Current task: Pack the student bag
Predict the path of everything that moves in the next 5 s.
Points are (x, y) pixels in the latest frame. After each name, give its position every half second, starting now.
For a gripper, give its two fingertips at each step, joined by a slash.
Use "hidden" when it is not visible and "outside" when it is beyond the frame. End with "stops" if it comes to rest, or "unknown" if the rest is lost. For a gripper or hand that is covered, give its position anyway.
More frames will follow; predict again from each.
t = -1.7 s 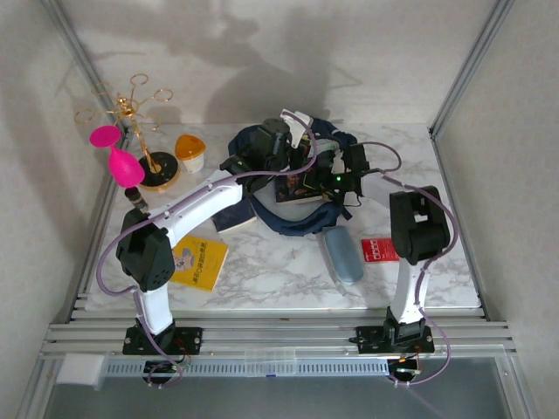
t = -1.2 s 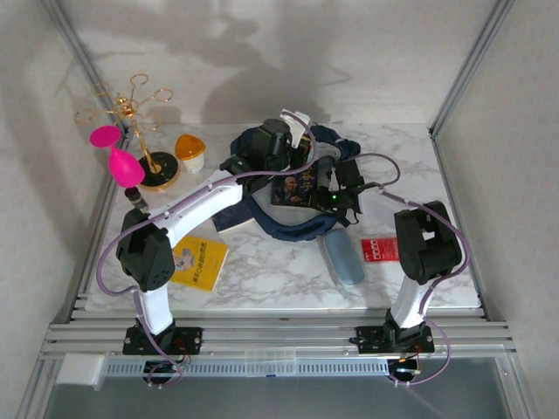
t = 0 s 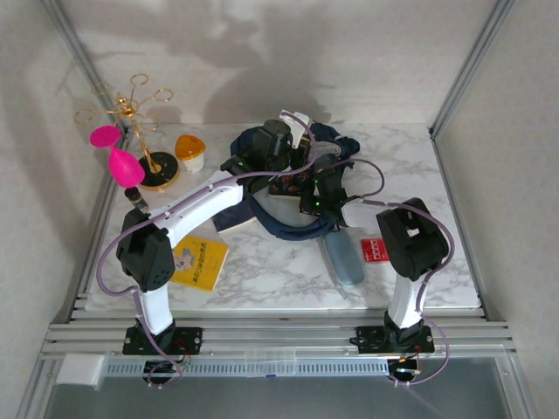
navy book with yellow label: (229, 203) (229, 203) (229, 203) (229, 203) (229, 203) (230, 203) (232, 201) (233, 200) (231, 196) (231, 197) (213, 181)
robot's left gripper: (307, 141)/(307, 141) (306, 147)/(306, 147) (298, 175)/(303, 176) (230, 183)/(245, 179) (186, 213)/(200, 200) (197, 221)/(211, 208) (209, 216)/(222, 205) (215, 213)/(223, 202) (223, 203)/(228, 195) (223, 207)/(224, 205) (209, 188)/(211, 186)
robot's right gripper: (303, 203)/(304, 203) (313, 192)/(314, 193) (326, 191)/(333, 192) (288, 202)/(297, 202) (230, 214)/(239, 213) (245, 203)/(253, 203) (252, 203)/(259, 202) (253, 207)/(257, 207) (252, 207)/(256, 207) (250, 208)/(256, 207) (247, 198)/(259, 198)

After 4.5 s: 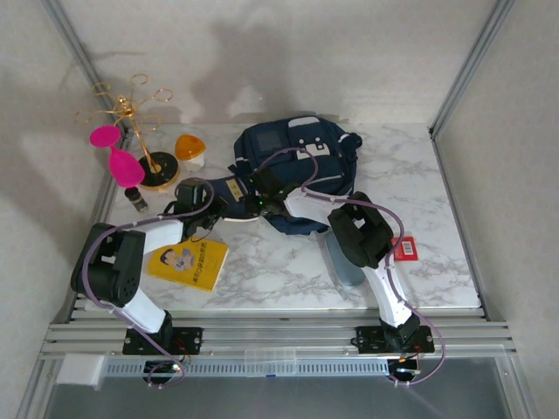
navy book with yellow label: (231, 197) (213, 181) (245, 166) (278, 156) (295, 154) (302, 155) (311, 156) (354, 162) (369, 171) (381, 177) (380, 179)
robot's left gripper: (223, 207)/(224, 205) (209, 187)/(211, 186) (229, 176)/(230, 175) (268, 167)/(269, 166) (287, 163)/(288, 162) (287, 168)/(288, 167) (287, 170)/(293, 167) (287, 175)/(303, 177) (311, 202)/(325, 211) (322, 196)/(330, 202) (325, 203)/(326, 203)
robot's right gripper: (249, 208)/(256, 207) (247, 198)/(259, 198) (285, 185)/(303, 189) (305, 172)/(318, 182) (306, 170)/(308, 179) (314, 178)/(314, 179) (324, 176)/(325, 177) (361, 180)/(362, 181) (380, 190)/(380, 192) stops

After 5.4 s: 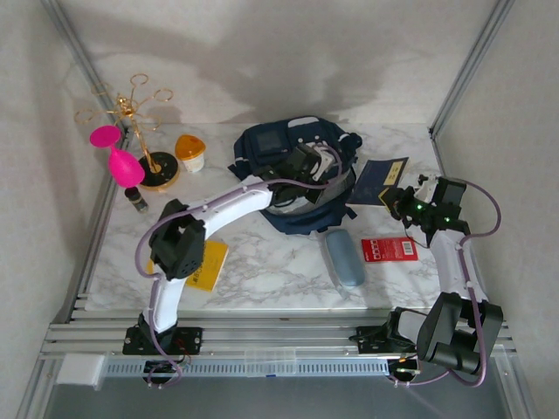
navy blue backpack: (298, 174) (297, 179) (296, 181) stops
navy book with yellow label: (378, 182) (346, 187) (314, 178) (295, 174) (295, 175) (295, 170) hidden hidden hidden hidden hidden
robot's left gripper: (321, 185)/(322, 185) (310, 155)/(310, 156) (309, 150)/(309, 151) (306, 148)/(306, 148) (306, 150)/(306, 150) (306, 150)/(307, 150) (305, 155)/(306, 155) (287, 178)/(302, 179) (188, 217)/(207, 203) (164, 273)/(183, 248) (163, 284)/(183, 259)
robot's right gripper: (380, 196)/(381, 197) (354, 202)/(355, 203) (307, 203)/(308, 204) (300, 182)/(308, 189) (302, 202)/(309, 206) (298, 195)/(300, 196) (308, 197)/(315, 199) (324, 191)/(336, 193) (281, 215)/(295, 216) (239, 229)/(255, 228) (238, 229)/(253, 228)

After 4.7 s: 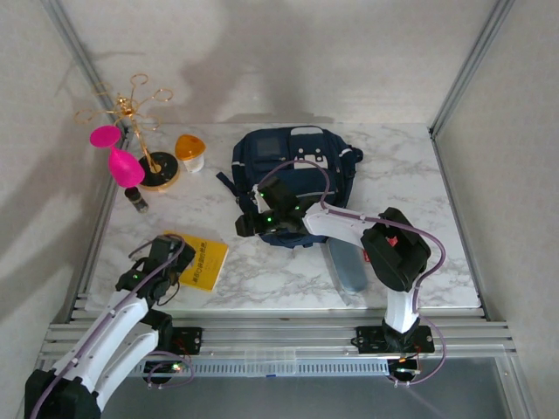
yellow book: (188, 260) (188, 260) (207, 245) (217, 237) (214, 239) (212, 241) (210, 240) (210, 237) (210, 237) (211, 237) (219, 198)
robot's left gripper: (163, 276)/(183, 251) (164, 282)/(183, 260) (191, 234)/(207, 216) (190, 247)/(203, 231) (185, 249)/(197, 234) (187, 251)/(198, 239) (188, 250)/(198, 239) (188, 249)/(198, 238) (189, 249)/(199, 238) (188, 249)/(202, 235) (186, 215)/(204, 197)
robot's right gripper: (239, 230)/(254, 229) (239, 229)/(254, 228) (234, 224)/(250, 223) (230, 222)/(246, 221) (220, 238)/(238, 236) (220, 242)/(238, 242) (214, 241)/(232, 241) (210, 236)/(223, 237) (220, 239)/(225, 239) (222, 237)/(223, 237) (232, 202)/(233, 202)

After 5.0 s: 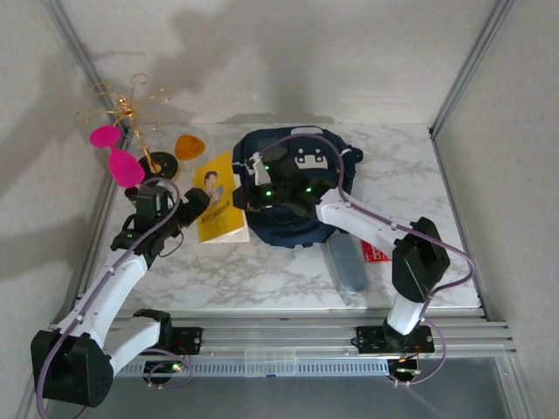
yellow book: (219, 198) (244, 185) (254, 175) (263, 172) (278, 162) (288, 159) (292, 161) (349, 166) (376, 176) (383, 179) (382, 183)
robot's left gripper: (186, 216)/(204, 197) (210, 193)/(224, 180) (238, 180)/(242, 176) (249, 176)/(250, 175) (270, 164)/(270, 163) (274, 159)/(275, 157) (277, 164)/(278, 162) (277, 184)/(294, 185) (307, 216)/(324, 229) (313, 212)/(325, 223) (319, 211)/(319, 212)
robot's right gripper: (232, 202)/(233, 203) (259, 189)/(260, 189) (275, 184)/(275, 184) (279, 183)/(286, 186) (289, 181)/(301, 189) (302, 176)/(304, 182) (308, 182)/(309, 183) (356, 181)/(357, 183) (379, 192)/(380, 194) (384, 194)/(385, 196) (383, 195)/(384, 197)

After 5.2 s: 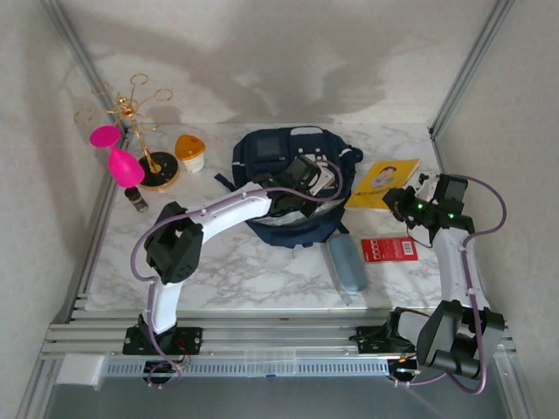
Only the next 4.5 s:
navy blue backpack: (295, 185) (295, 186) (294, 186) (294, 186) (294, 186) (294, 186) (294, 186) (294, 186) (293, 182) (287, 175)
yellow book: (381, 184) (324, 198) (295, 176) (296, 176) (296, 171) hidden hidden hidden hidden hidden
robot's left gripper: (317, 200)/(317, 200) (311, 152)/(311, 152) (309, 150)/(309, 150) (308, 148)/(308, 148) (311, 152)/(311, 152) (283, 163)/(301, 162) (226, 191)/(240, 180) (236, 180)/(245, 171) (241, 178)/(241, 178) (246, 192)/(246, 192)
robot's right gripper: (383, 198)/(384, 200) (336, 212)/(337, 214) (303, 187)/(306, 190) (310, 201)/(315, 204) (310, 194)/(312, 195) (347, 201)/(357, 207) (326, 214)/(342, 226) (323, 212)/(338, 224) (327, 201)/(338, 211) (342, 156)/(360, 167)

